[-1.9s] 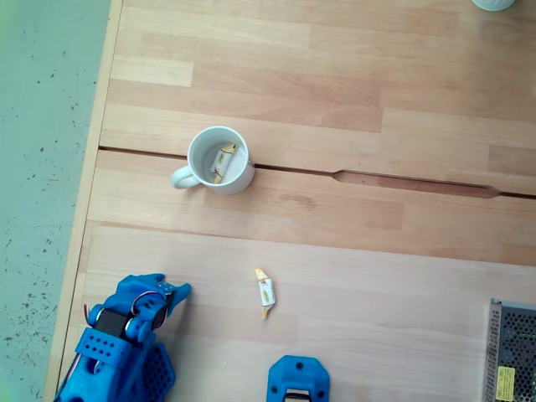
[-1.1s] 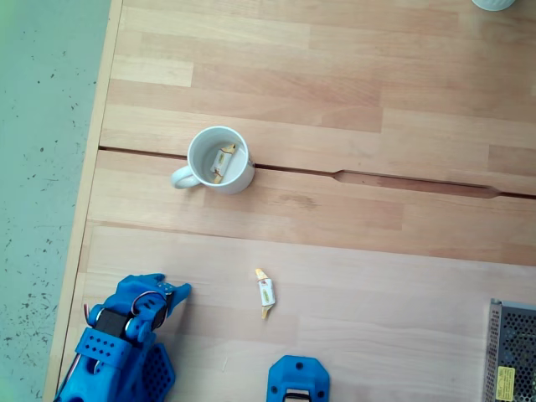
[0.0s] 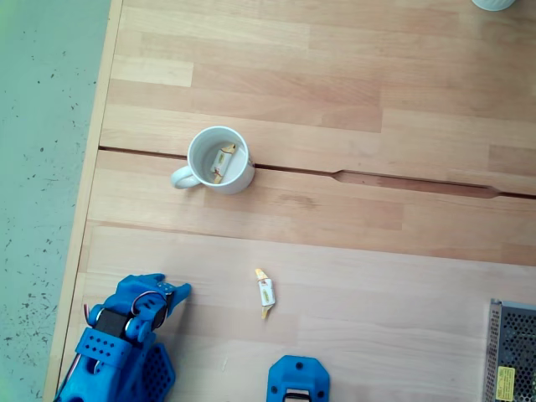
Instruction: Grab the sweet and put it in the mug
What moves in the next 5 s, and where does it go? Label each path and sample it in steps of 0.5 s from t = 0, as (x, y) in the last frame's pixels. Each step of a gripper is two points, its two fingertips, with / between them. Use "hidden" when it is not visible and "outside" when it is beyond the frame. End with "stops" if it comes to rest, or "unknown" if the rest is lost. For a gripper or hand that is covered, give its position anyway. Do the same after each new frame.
blue robot gripper: (164, 276)/(190, 286) (162, 273)/(189, 282) (163, 280)/(190, 290) (170, 283)/(197, 296) (189, 276)/(215, 292) (197, 275)/(221, 291) (200, 285)/(221, 297) (211, 302)/(228, 315) (217, 303)/(234, 313) (238, 314)/(255, 323) (251, 308)/(267, 312)

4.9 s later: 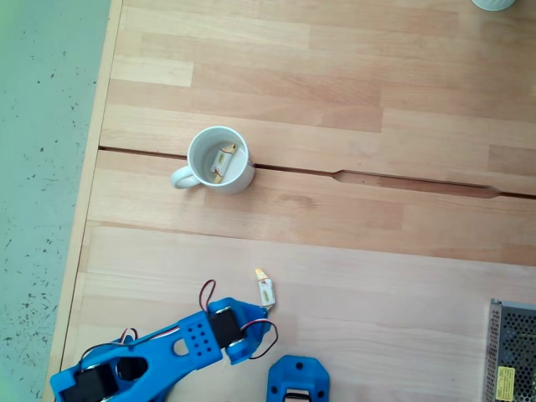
white and yellow wrapped sweet: (265, 293) (265, 293) (265, 293) (265, 293) (265, 293) (265, 293) (265, 293) (267, 292) (267, 292) hidden (252, 286)
blue robot gripper: (250, 312)/(266, 315) (252, 296)/(271, 299) (251, 295)/(268, 298) (249, 295)/(266, 296) (256, 293)/(274, 294) (261, 292)/(279, 292) (261, 293)/(279, 292) (263, 293)/(281, 291) (263, 293)/(281, 291) (262, 293)/(275, 291) (253, 289)/(267, 289)

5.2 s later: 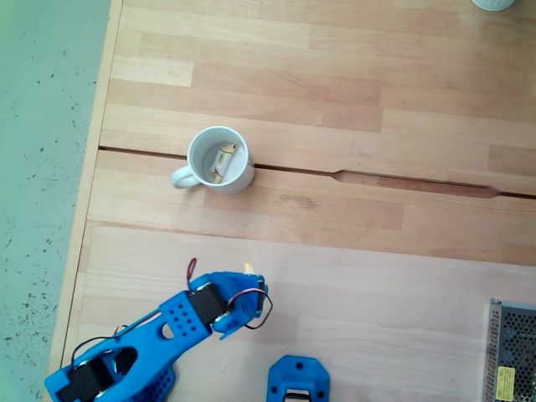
white and yellow wrapped sweet: (252, 286) (238, 245) (230, 220) (236, 195) (218, 164) (203, 154) (207, 148) (213, 151) (234, 167) stops
blue robot gripper: (248, 287)/(264, 288) (233, 245)/(250, 249) (224, 217)/(243, 224) (229, 191)/(249, 199) (211, 160)/(232, 167) (197, 150)/(217, 156) (200, 145)/(220, 150) (202, 144)/(224, 150) (204, 145)/(237, 156) (178, 208)/(193, 213) (166, 273)/(181, 278)

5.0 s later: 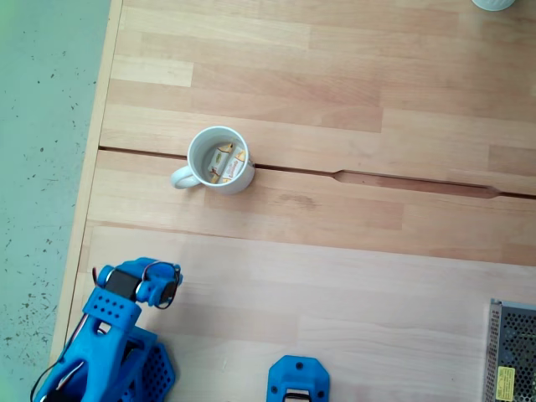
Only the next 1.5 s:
blue robot gripper: (166, 273)/(181, 278) (161, 295)/(175, 301) (155, 291)/(169, 296) (155, 291)/(169, 296)

